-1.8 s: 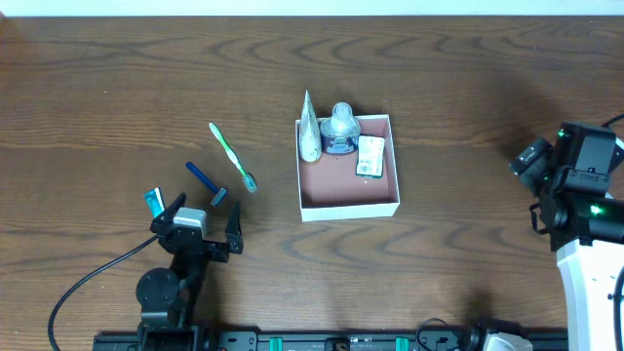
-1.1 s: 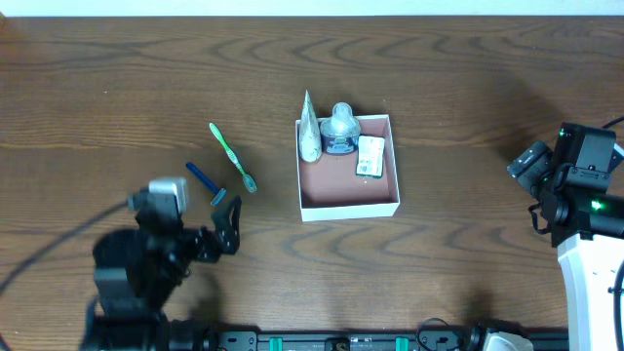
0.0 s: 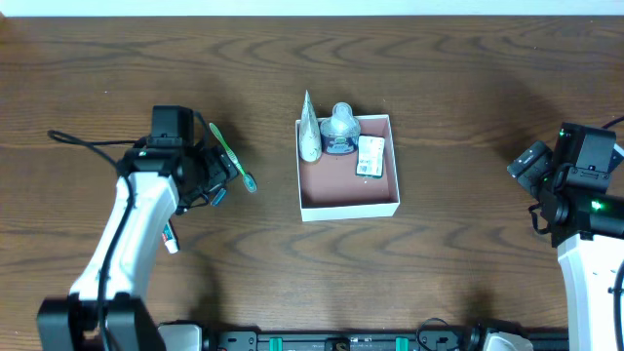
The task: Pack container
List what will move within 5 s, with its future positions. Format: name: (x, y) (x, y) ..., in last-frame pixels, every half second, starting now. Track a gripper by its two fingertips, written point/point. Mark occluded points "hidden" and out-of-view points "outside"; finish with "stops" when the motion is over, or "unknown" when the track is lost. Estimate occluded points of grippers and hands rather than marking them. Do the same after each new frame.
blue razor: (207, 184) (207, 184) (207, 185) (207, 186) (209, 180) (287, 184) (356, 185) (359, 186) hidden (353, 197) (353, 197)
robot's left gripper: (192, 194)/(227, 170) (197, 198)/(224, 175) (201, 203)/(219, 188) (209, 195)/(211, 194) (216, 187)/(217, 186) (255, 157)/(256, 157) (340, 196)/(340, 197) (339, 161)/(342, 179) (338, 145)/(350, 180) (257, 133)/(316, 169) (161, 142)/(214, 127)

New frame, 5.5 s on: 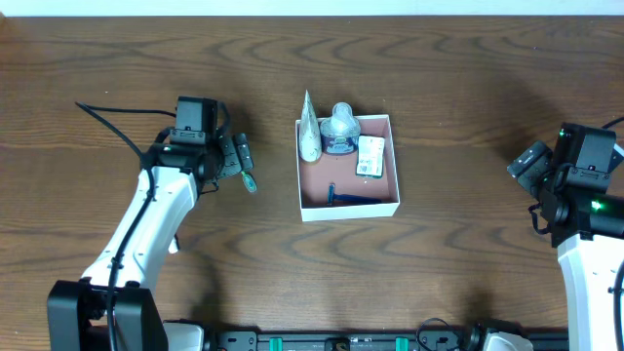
green toothbrush: (233, 157) (233, 157) (233, 157) (233, 157) (233, 157) (233, 157) (232, 158) (231, 161) (228, 156) (219, 104) (286, 138)
robot's left gripper: (199, 165)/(243, 153) (201, 166)/(246, 150) (204, 154)/(248, 138) (208, 160)/(247, 142) (212, 162)/(248, 146) (215, 166)/(249, 151) (218, 172)/(249, 158) (232, 165)/(234, 164) (229, 163)/(230, 163) (225, 118)/(227, 117) (323, 157)/(324, 159)

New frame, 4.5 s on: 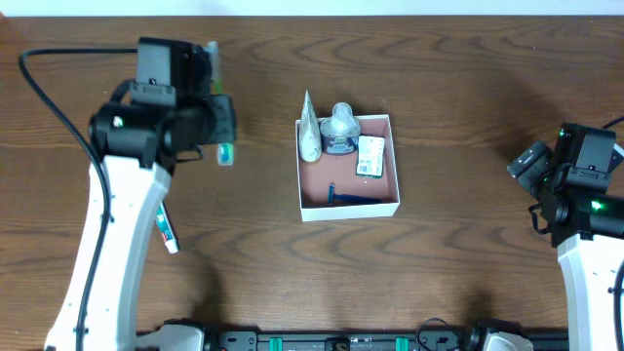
green toothbrush: (219, 104) (286, 138) (353, 172) (352, 193) (346, 197) stops
robot's left gripper: (225, 118)/(227, 117) (323, 157)/(324, 159) (349, 179)/(349, 181) (346, 174)/(347, 193) (347, 161)/(349, 197) (319, 158)/(350, 205) (202, 152)/(255, 148) (150, 204)/(190, 173) (148, 232)/(183, 198) (159, 252)/(191, 219) (158, 246)/(186, 218)

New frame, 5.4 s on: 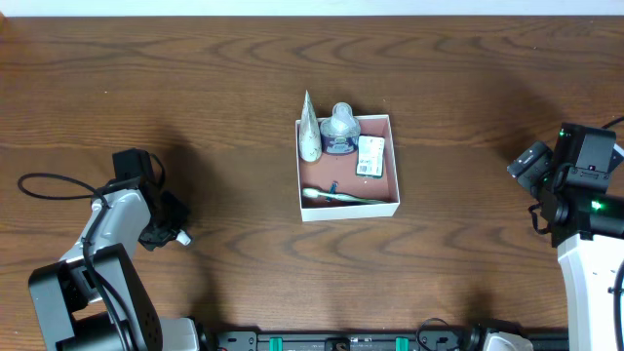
small toothpaste tube: (165, 219) (183, 210) (227, 148) (300, 138) (349, 143) (350, 170) (339, 187) stops
robot's left gripper: (170, 233)/(176, 227) (197, 217)/(199, 214) (236, 157)/(237, 156) (312, 143)/(314, 144) (340, 164)/(342, 166) (332, 155)/(342, 178) (340, 156)/(355, 199) (265, 180)/(315, 228) (214, 231)/(261, 276) (184, 224)/(241, 248) (152, 191)/(212, 191)

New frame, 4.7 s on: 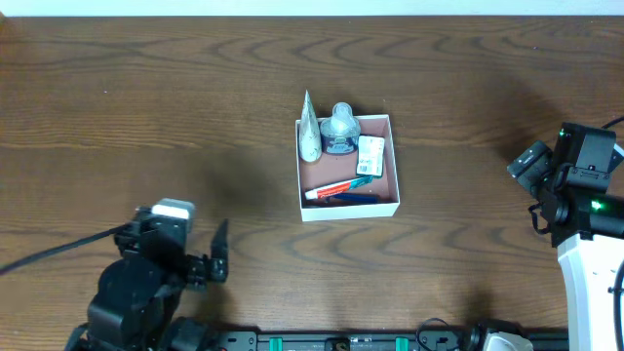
robot's left gripper: (161, 211)/(223, 221) (163, 183)/(220, 185) (172, 193)/(225, 196) (177, 198)/(228, 200) stops
robot's right gripper: (531, 159)/(573, 197) (531, 159)/(573, 197) (531, 159)/(573, 197) (531, 159)/(573, 197) (531, 159)/(573, 197) (531, 159)/(573, 197) (539, 155)/(584, 195) (501, 194)/(550, 216) (446, 199)/(498, 189) (437, 201)/(489, 186) (437, 203)/(488, 191)

